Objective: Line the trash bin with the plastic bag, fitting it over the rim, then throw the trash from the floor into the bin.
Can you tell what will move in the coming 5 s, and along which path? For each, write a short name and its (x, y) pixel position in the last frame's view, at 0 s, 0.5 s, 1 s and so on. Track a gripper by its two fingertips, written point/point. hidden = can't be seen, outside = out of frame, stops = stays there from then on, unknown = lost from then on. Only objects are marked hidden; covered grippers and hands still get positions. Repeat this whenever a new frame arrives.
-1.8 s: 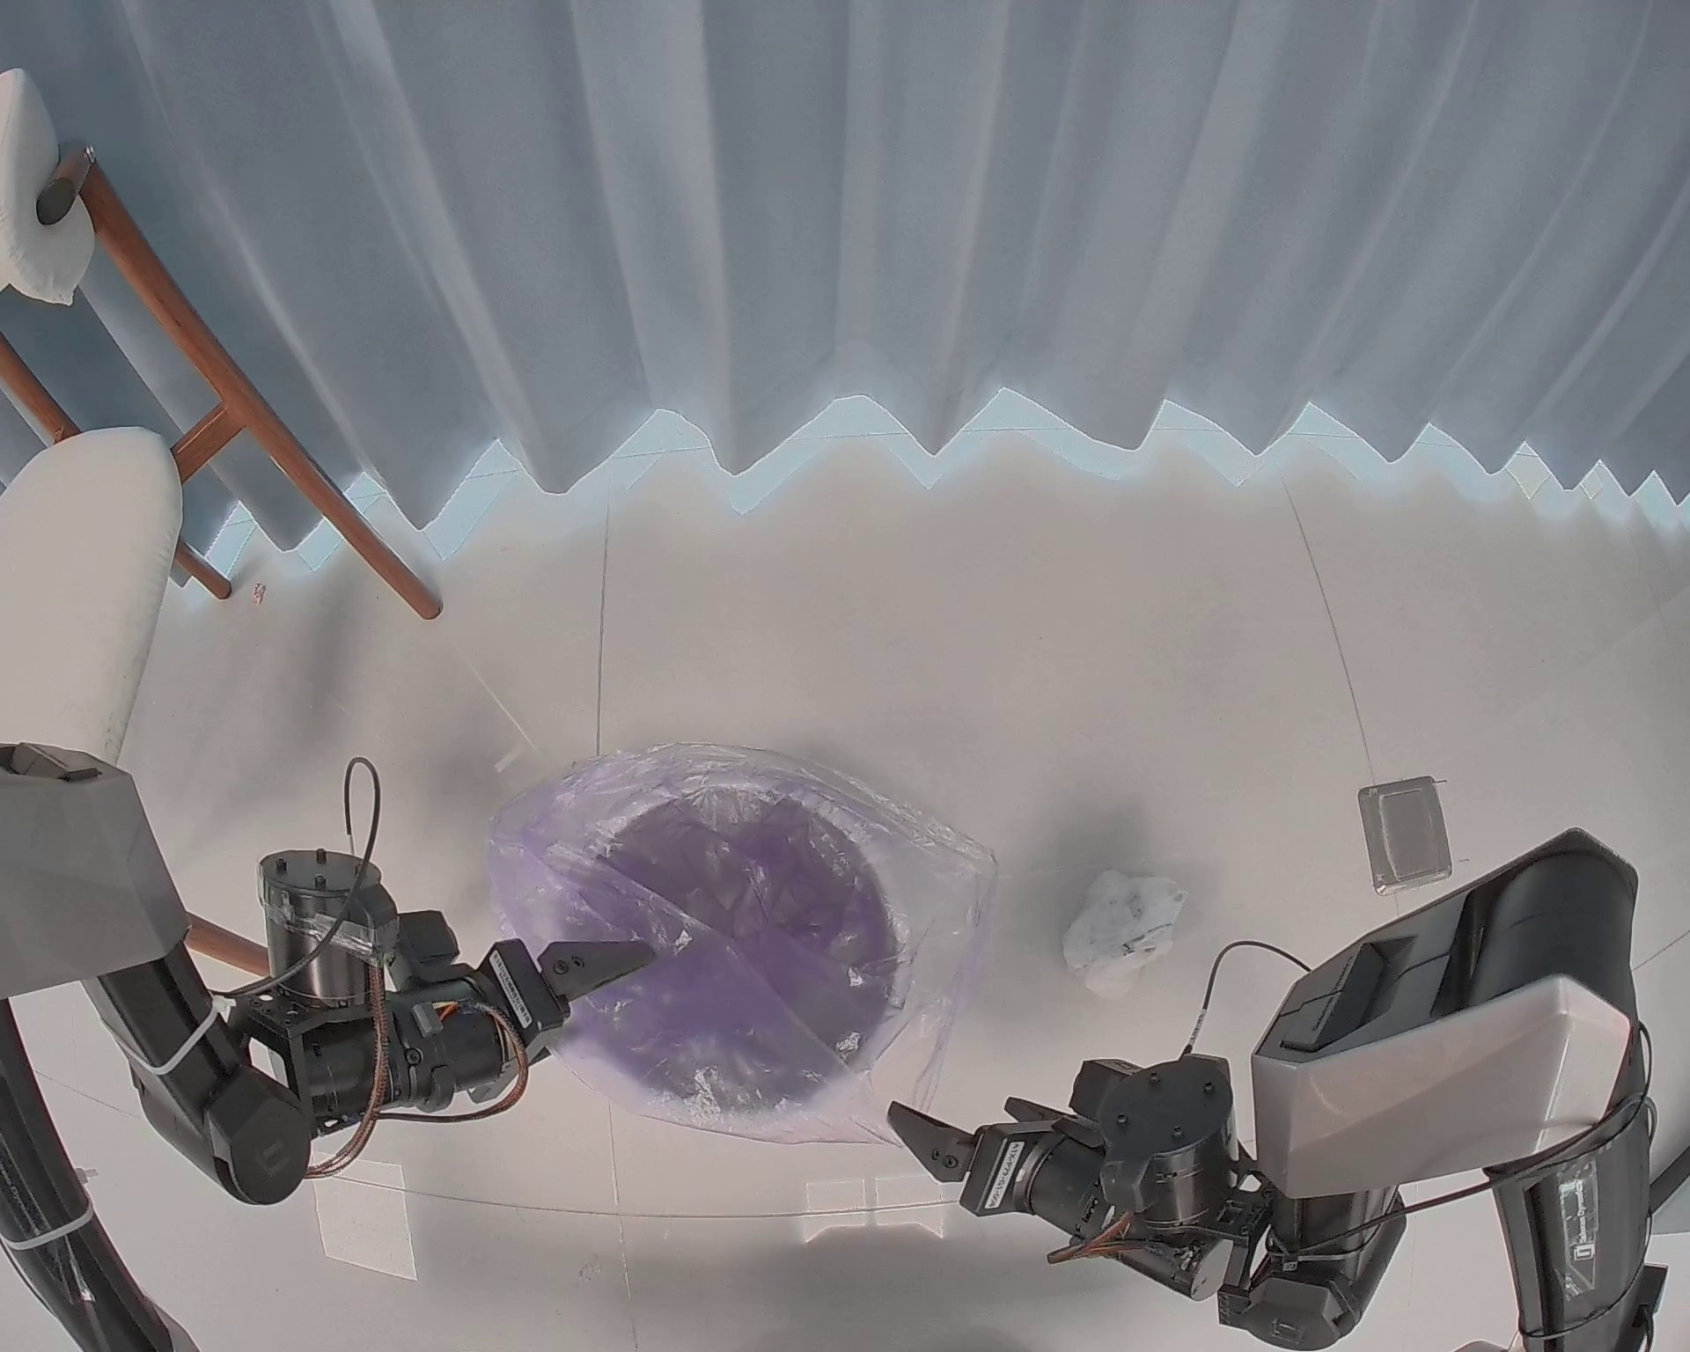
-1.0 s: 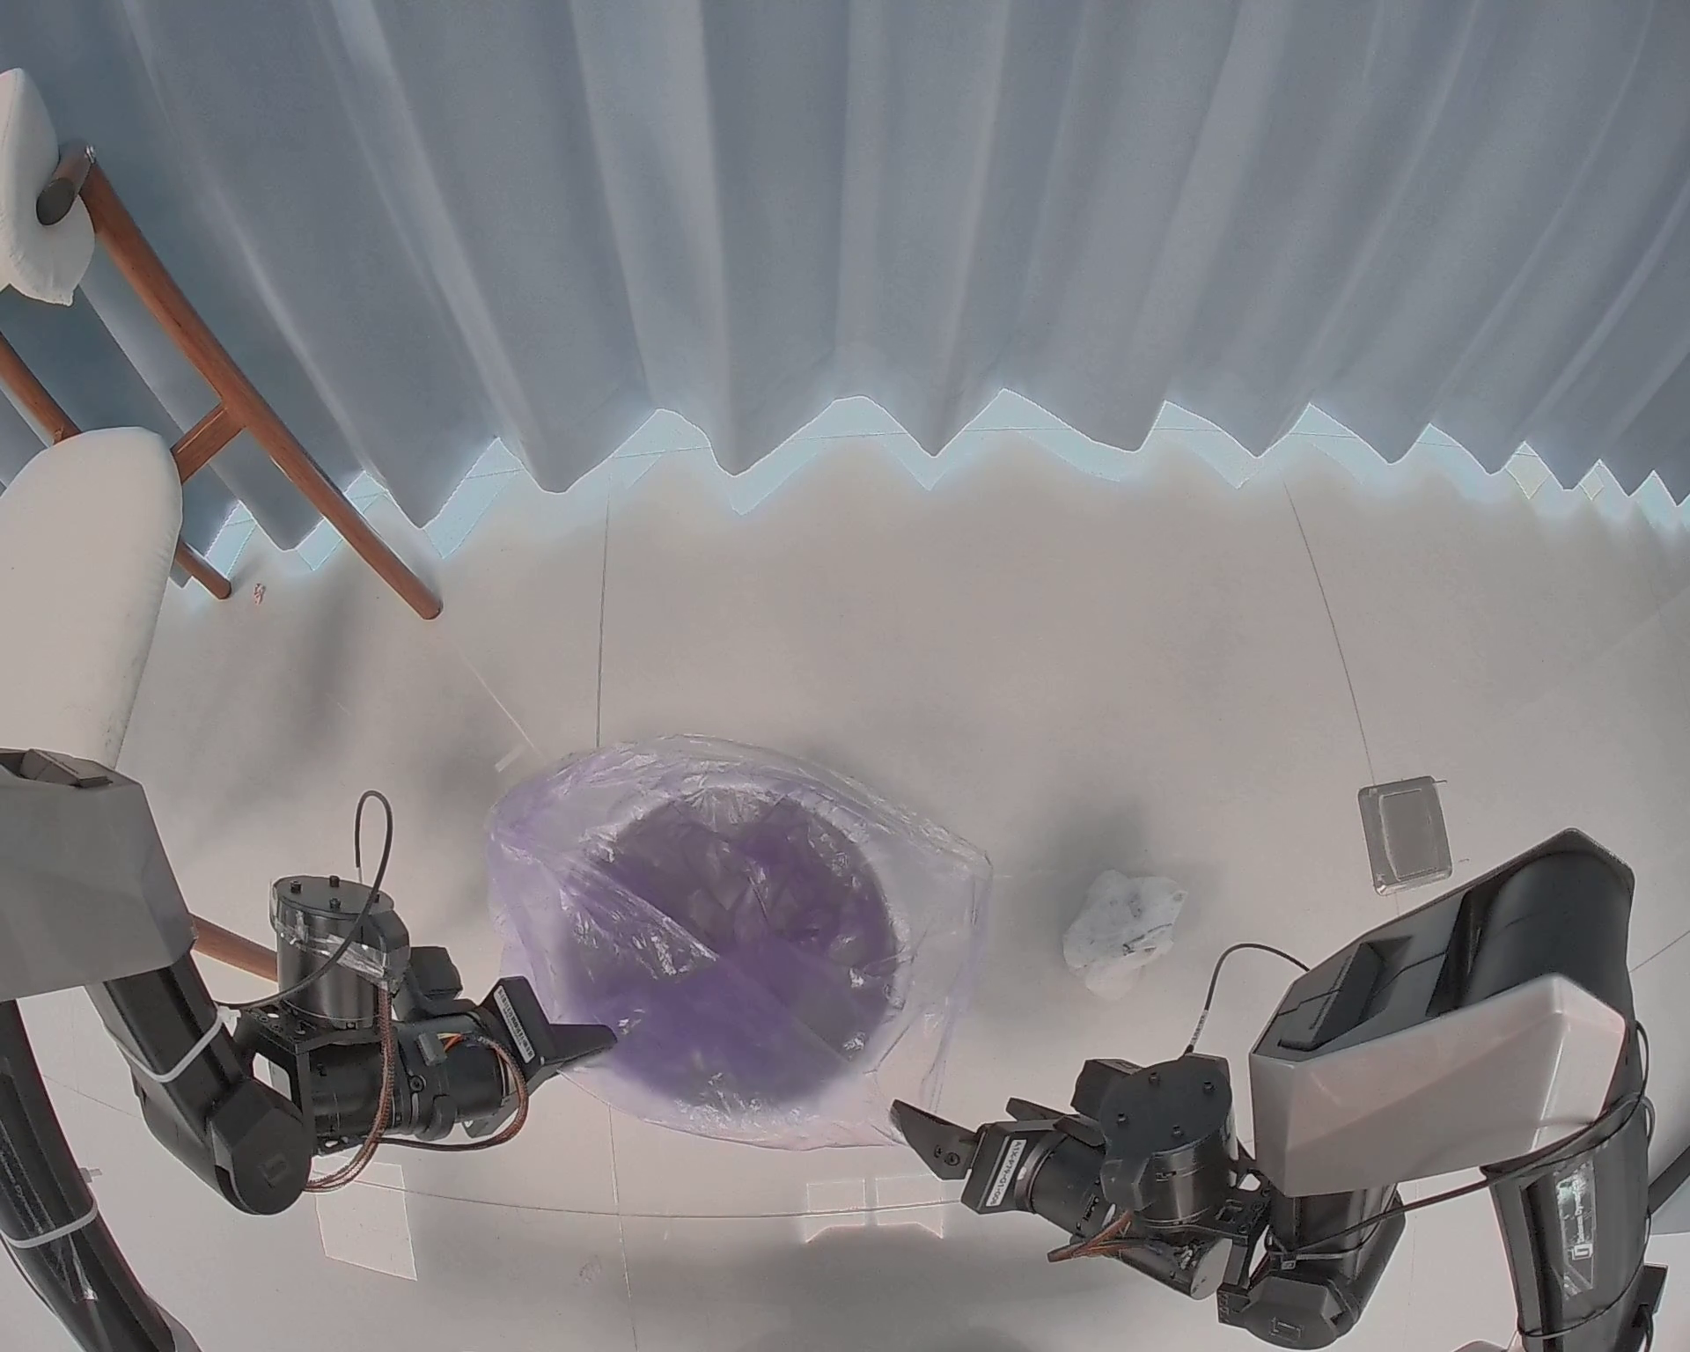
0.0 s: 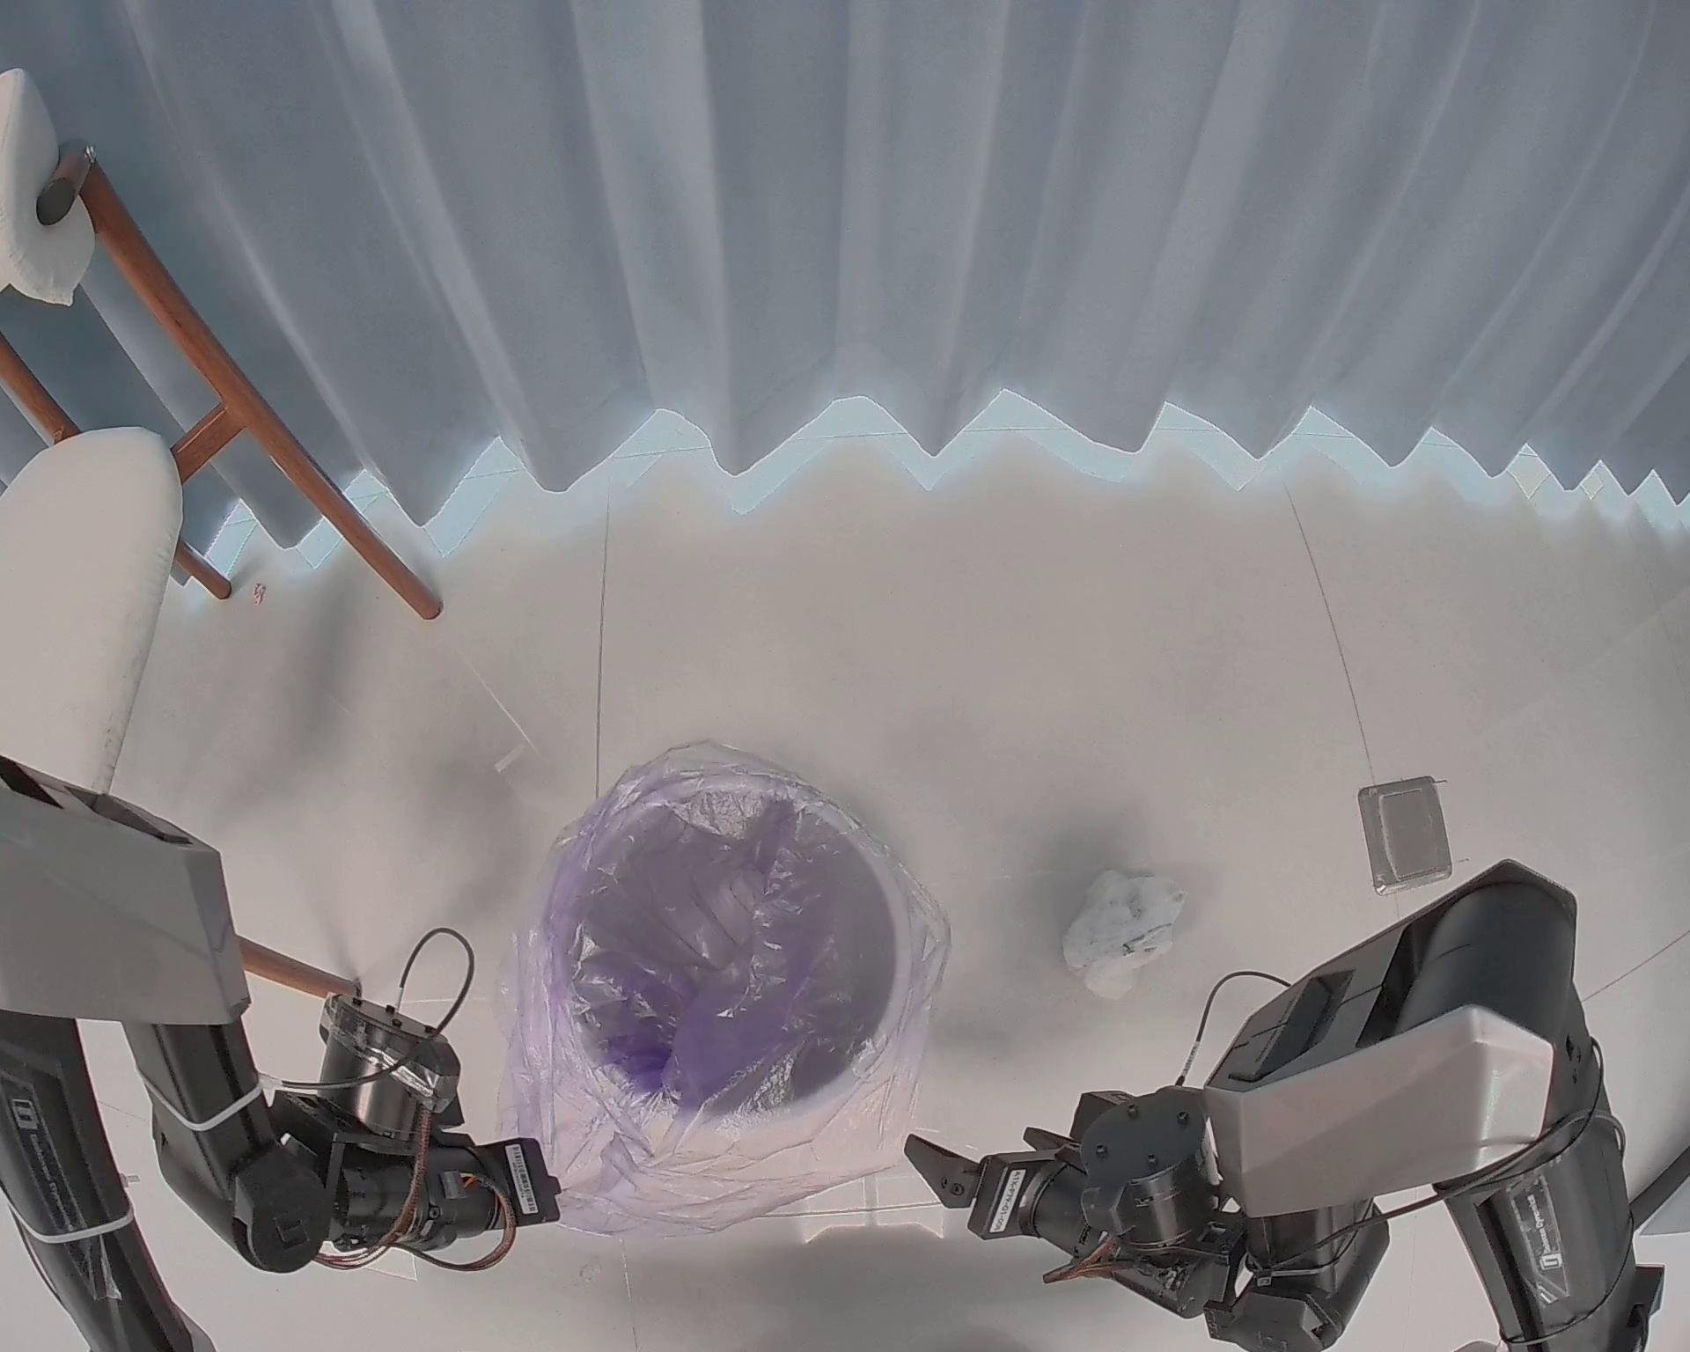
robot's left gripper: (551, 1190)/(557, 1189) (569, 1174)/(585, 1172) (535, 1147)/(628, 1109) (522, 1060)/(582, 1002) (437, 866)/(367, 717) (508, 987)/(447, 851) (558, 1023)/(559, 942) (566, 1122)/(630, 1058) (487, 1171)/(596, 1135) (530, 1135)/(627, 1111) (543, 1182)/(548, 1181)

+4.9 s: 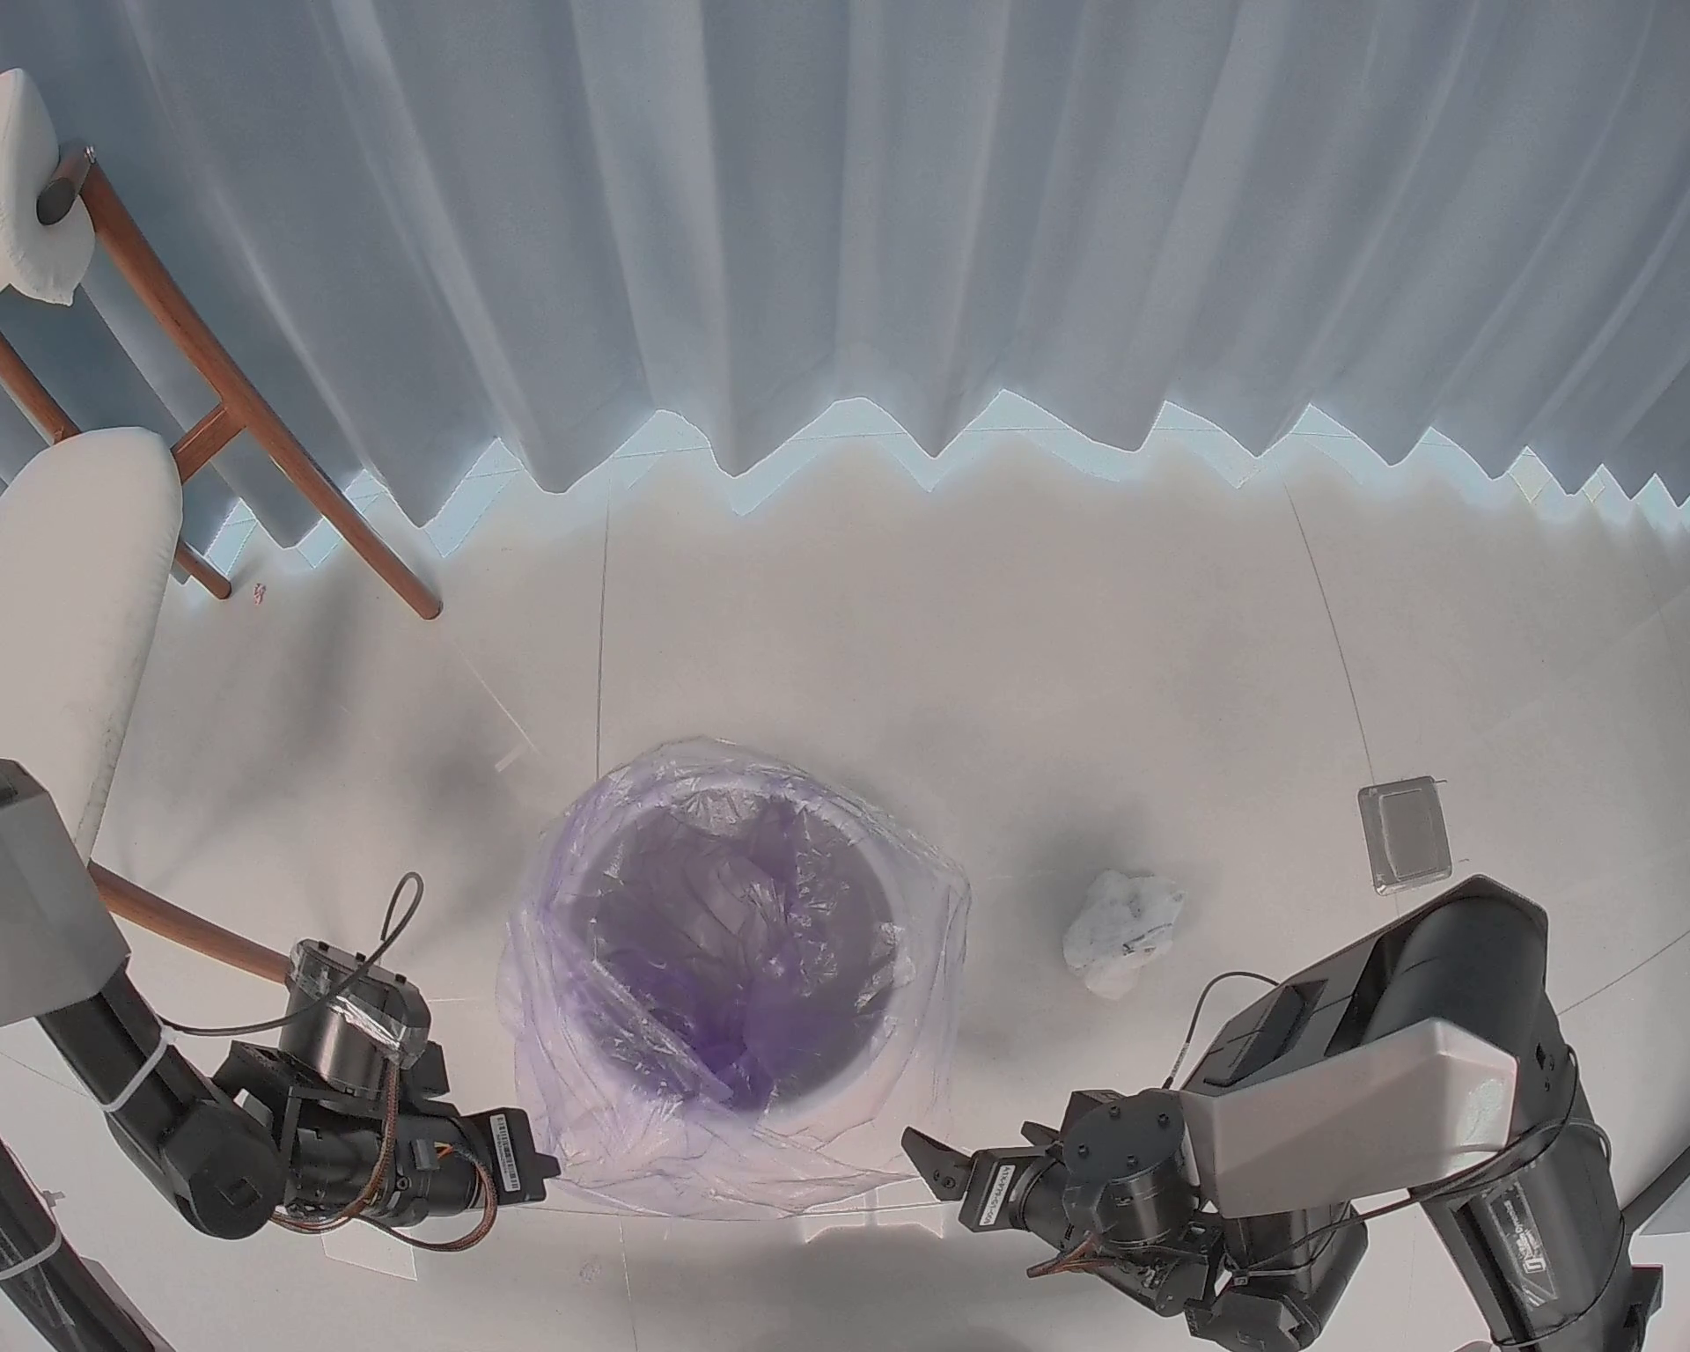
purple plastic bag: (731, 980) (723, 984) (716, 988) (716, 988) (716, 988) (716, 988) (716, 1003) (716, 1035) (716, 1048) (716, 1048) (721, 1003)
round trash bin: (731, 951) (730, 952) (729, 953) (729, 953) (729, 953) (729, 953) (729, 969) (729, 1002) (729, 1017) (729, 1017) (731, 969)
crumpled white trash: (1122, 929) (1122, 929) (1122, 929) (1122, 929) (1122, 929) (1122, 929) (1124, 941) (1126, 964) (1128, 974) (1128, 974) (1125, 943)
robot's left gripper: (553, 1171)/(558, 1170) (515, 1189)/(520, 1188) (496, 1148)/(511, 1147) (446, 1184)/(554, 1169) (411, 1120)/(520, 1096) (371, 1057)/(470, 1017) (350, 839)/(411, 776) (454, 1001)/(523, 962) (498, 993)/(585, 960) (518, 984)/(590, 917) (538, 1012)/(622, 962)

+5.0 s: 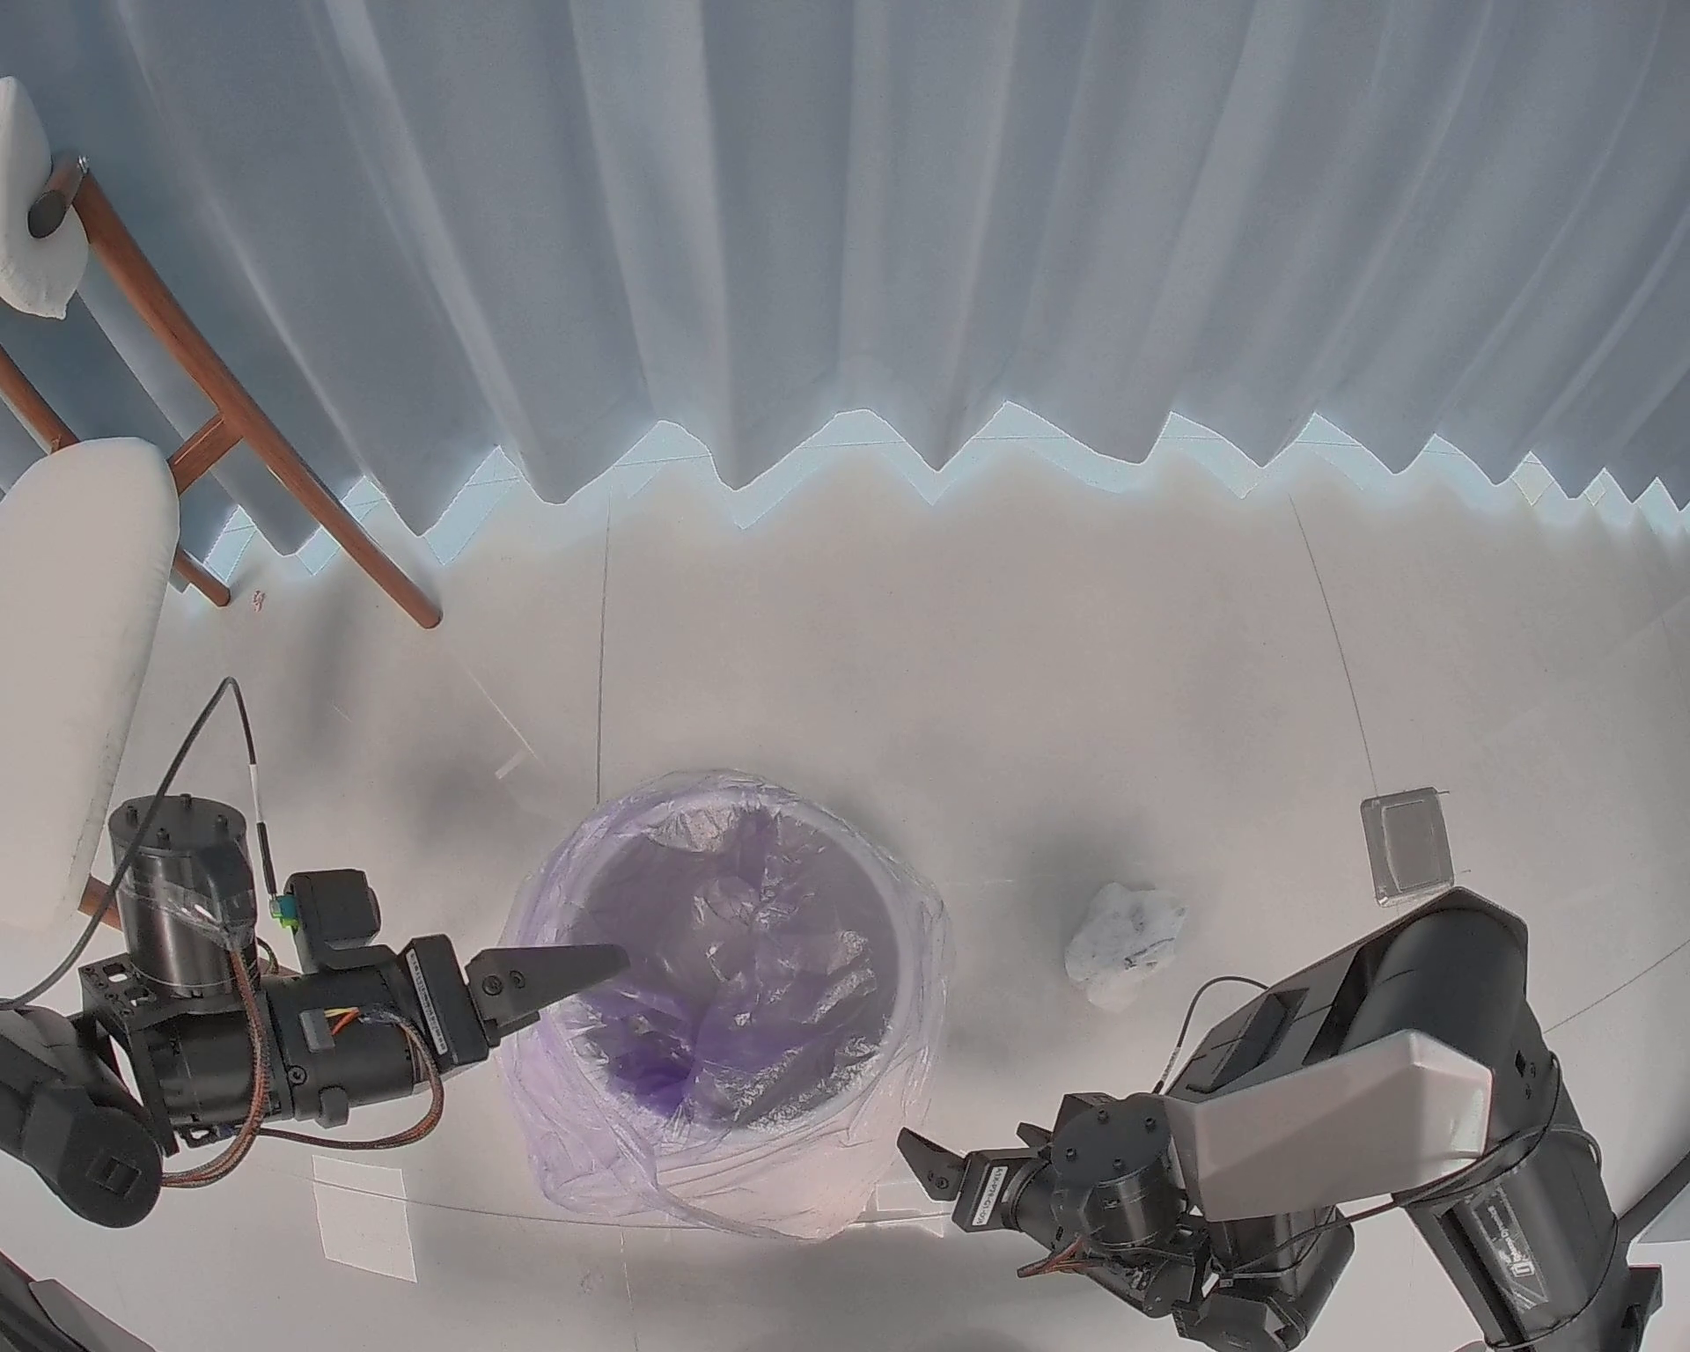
robot's left gripper: (538, 1012)/(622, 962) (499, 1095)/(613, 1068) (516, 1122)/(633, 1097) (493, 1139)/(610, 1116) (430, 1157)/(549, 1144) (429, 1128)/(540, 1108) (432, 1125)/(538, 1105) (441, 1128)/(548, 1113) (450, 1107)/(555, 1089) (454, 1122)/(559, 1106) (457, 1125)/(563, 1110)
robot's right gripper: (913, 1138)/(1027, 1136) (913, 1138)/(1027, 1136) (913, 1139)/(1027, 1137) (913, 1138)/(1026, 1136) (913, 1139)/(1026, 1137) (913, 1139)/(1026, 1137) (913, 1141)/(1027, 1139) (914, 1140)/(1027, 1139) (922, 1103)/(1032, 1113) (924, 1041)/(1033, 1051) (914, 992)/(1018, 995)

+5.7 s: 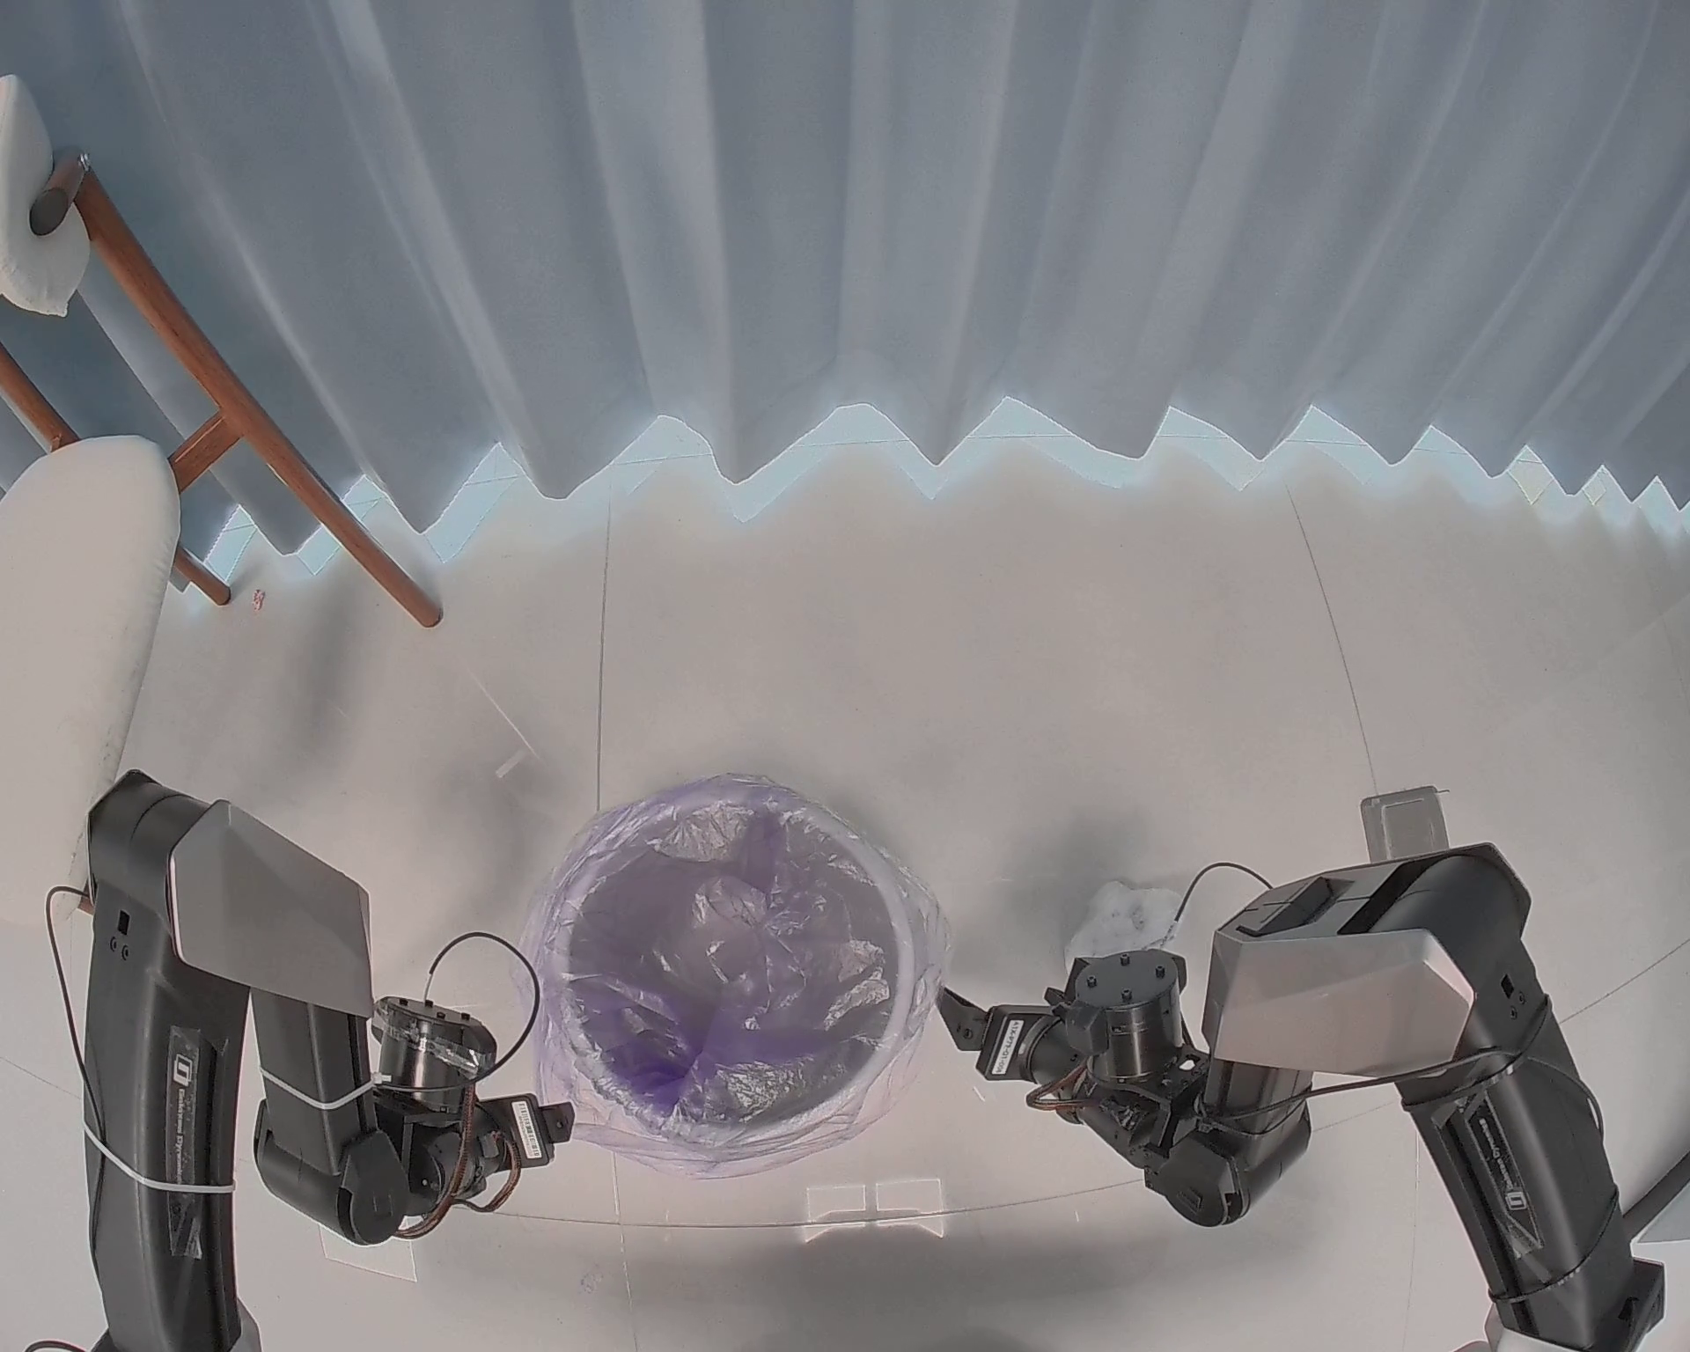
purple plastic bag: (737, 977) (734, 985) (731, 993) (728, 989) (726, 965) (725, 941) (723, 926) (723, 925) (722, 924) (714, 922) (707, 919)
round trash bin: (731, 969) (731, 977) (731, 985) (731, 980) (731, 953) (731, 927) (731, 911) (731, 909) (730, 908) (721, 906) (712, 904)
crumpled white trash: (1125, 943) (1126, 948) (1127, 953) (1127, 948) (1124, 930) (1121, 912) (1120, 900) (1120, 899) (1118, 897) (1112, 895) (1105, 893)
robot's left gripper: (460, 1127)/(566, 1113) (460, 1127)/(567, 1114) (455, 1107)/(562, 1093) (400, 1009)/(516, 1002) (394, 738)/(519, 749) (345, 639)/(457, 654) (266, 557)/(359, 564) (244, 595)/(357, 628) (238, 602)/(350, 632) (259, 608)/(360, 635) (242, 573)/(340, 584)
robot's right gripper: (948, 997)/(1052, 1002) (947, 996)/(1052, 1001) (991, 1044)/(1095, 1053) (1012, 1049)/(1116, 1062) (1031, 1072)/(1129, 1100) (1090, 959)/(1190, 973) (1140, 844)/(1234, 857) (1124, 904)/(1213, 911) (1108, 874)/(1194, 884) stops

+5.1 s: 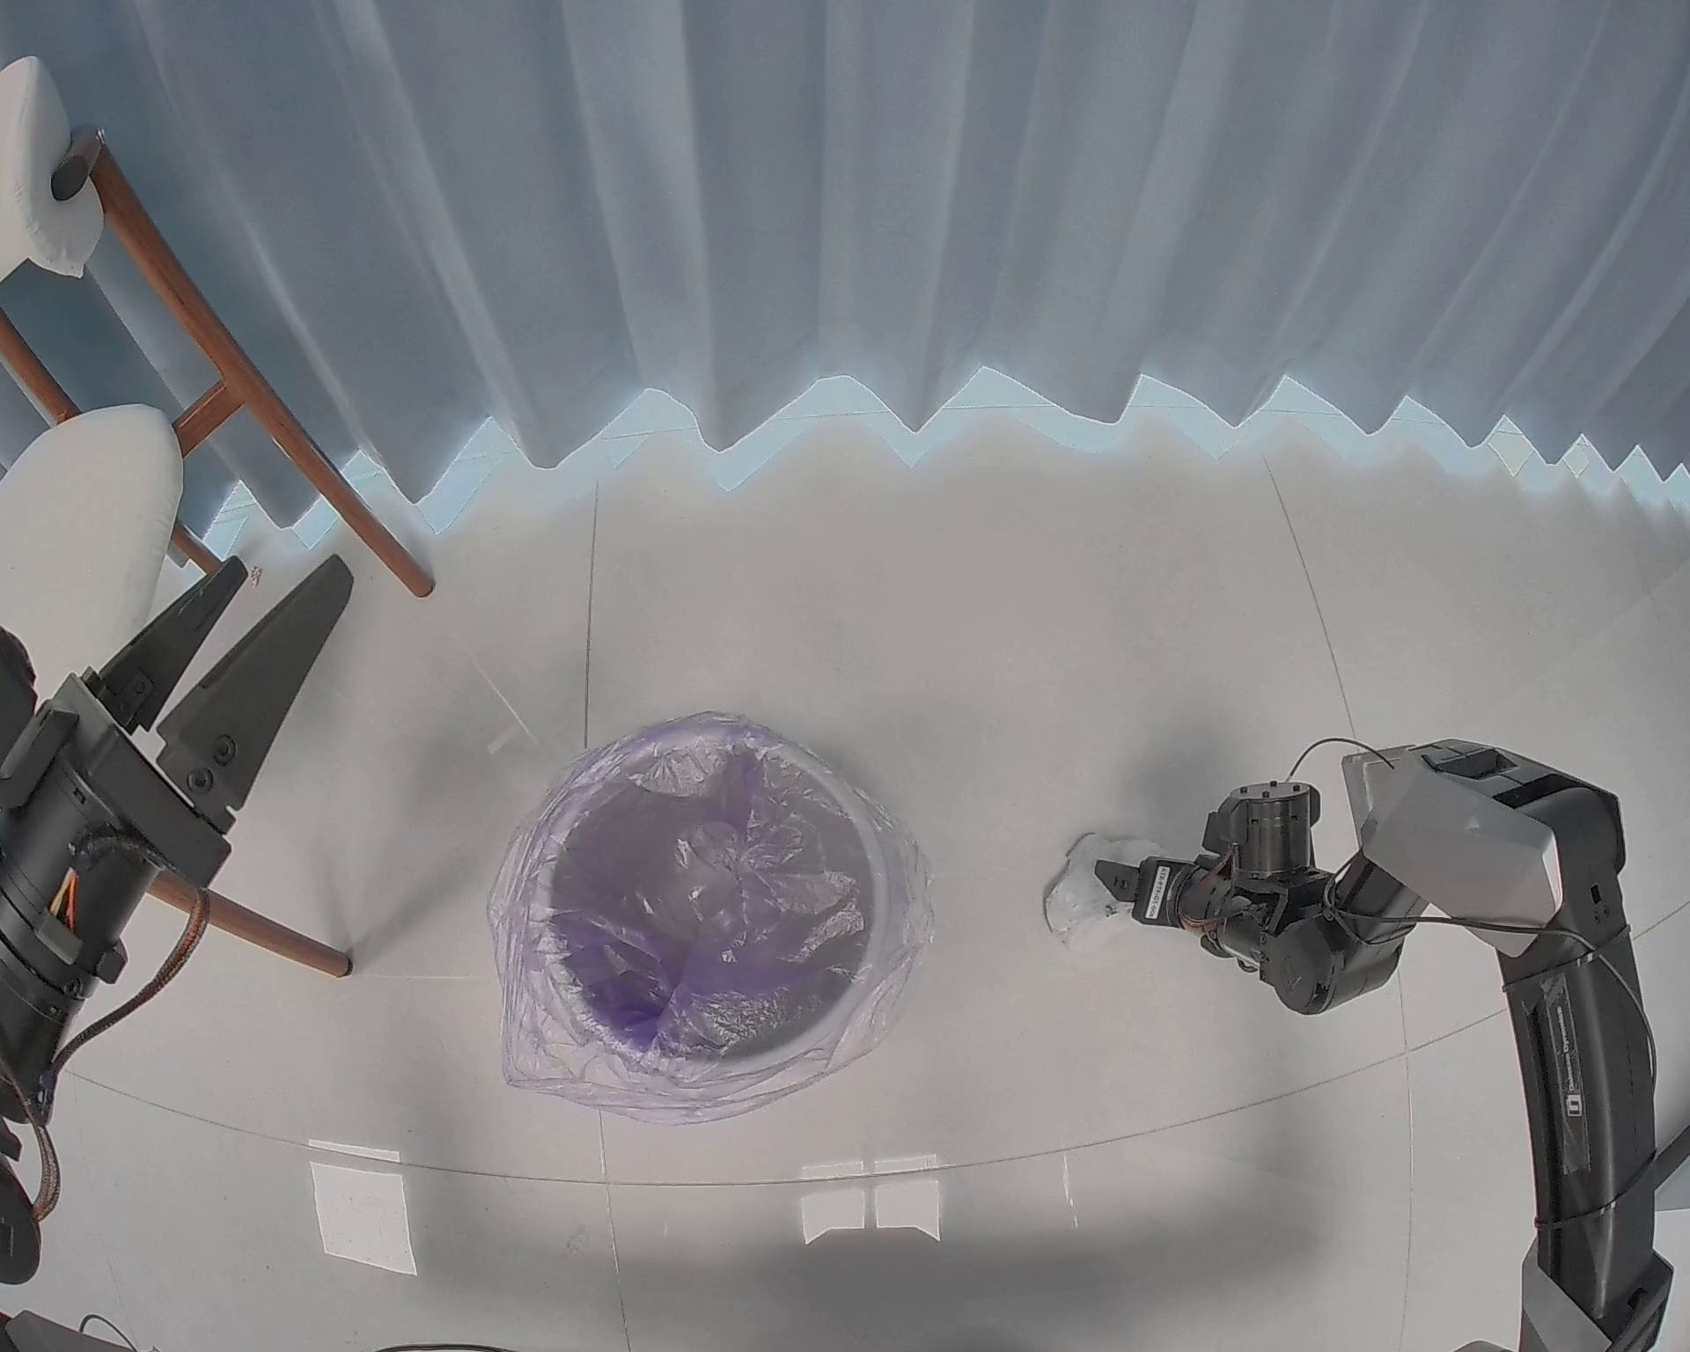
purple plastic bag: (705, 919) (705, 919) (705, 919) (705, 889) (705, 871) (705, 871) (705, 871) (705, 871) (704, 904) (702, 945) (702, 945)
round trash bin: (710, 903) (710, 903) (710, 903) (710, 872) (710, 853) (710, 853) (710, 853) (710, 853) (709, 888) (708, 932) (708, 932)
crumpled white trash: (1104, 893) (1104, 893) (1104, 893) (1100, 868) (1103, 853) (1114, 853) (1052, 847) (989, 841) (894, 907) (790, 990) (753, 951)
robot's left gripper: (238, 568)/(335, 576) (226, 542)/(297, 514) (183, 536)/(257, 469) (187, 537)/(261, 474) (189, 541)/(263, 480) (186, 539)/(259, 479) (176, 522)/(241, 462) (167, 515)/(230, 455) (142, 626)/(234, 605) (110, 689)/(94, 756) (55, 680)/outside
robot's right gripper: (1104, 870)/(1192, 880) (1103, 867)/(1191, 877) (1103, 866)/(1191, 877) (1098, 857)/(1185, 868) (1099, 841)/(1165, 852) (1145, 839)/(1152, 842) (1164, 843)/(1172, 847) (1061, 800)/(1068, 802) (914, 906)/(924, 906) (831, 975)/(842, 973) (791, 934)/(802, 933)

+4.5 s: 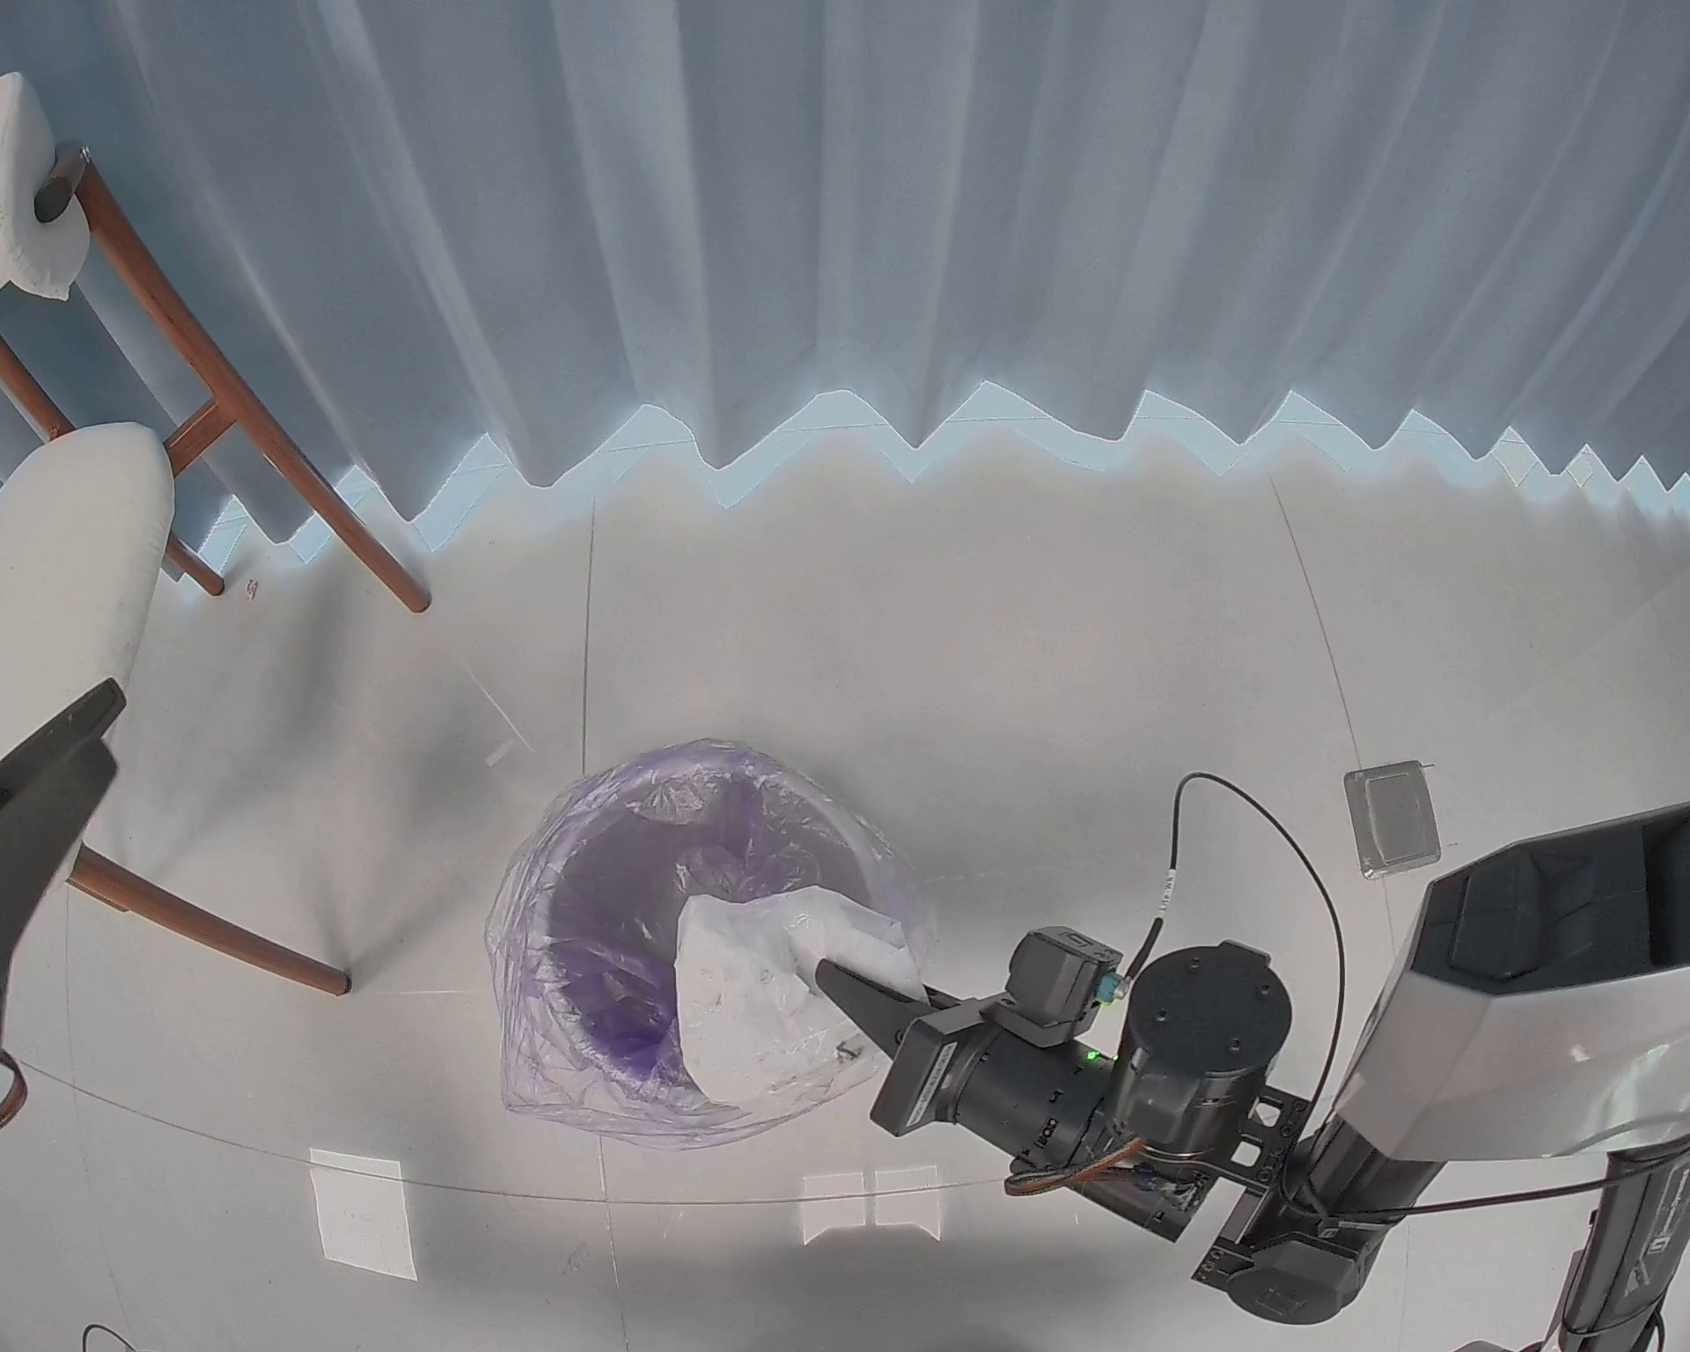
purple plastic bag: (702, 945) (702, 945) (734, 948) (774, 961) (790, 964) (798, 945) (801, 937) stops
round trash bin: (708, 932) (708, 932) (742, 935) (784, 948) (811, 953) (832, 929) stops
crumpled white trash: (790, 990) (753, 951) (758, 929) (795, 866) (805, 929) (803, 945) (808, 932) stops
robot's left gripper: (110, 689)/(94, 756) (55, 680)/outside (18, 613)/outside (26, 547)/outside (46, 568)/outside (44, 568)/outside (44, 568)/outside (44, 569)/outside (64, 619)/(67, 572) (12, 759)/(71, 743) (56, 1005)/(148, 1079)
robot's right gripper: (831, 975)/(842, 973) (791, 934)/(802, 933) (797, 915)/(807, 915) (836, 855)/(846, 855) (843, 917)/(853, 915) (836, 935)/(847, 934) (776, 926)/(895, 905) (794, 837)/(919, 824) (1123, 742)/(1236, 753) (1562, 679)/(1629, 722) (1626, 912)/outside

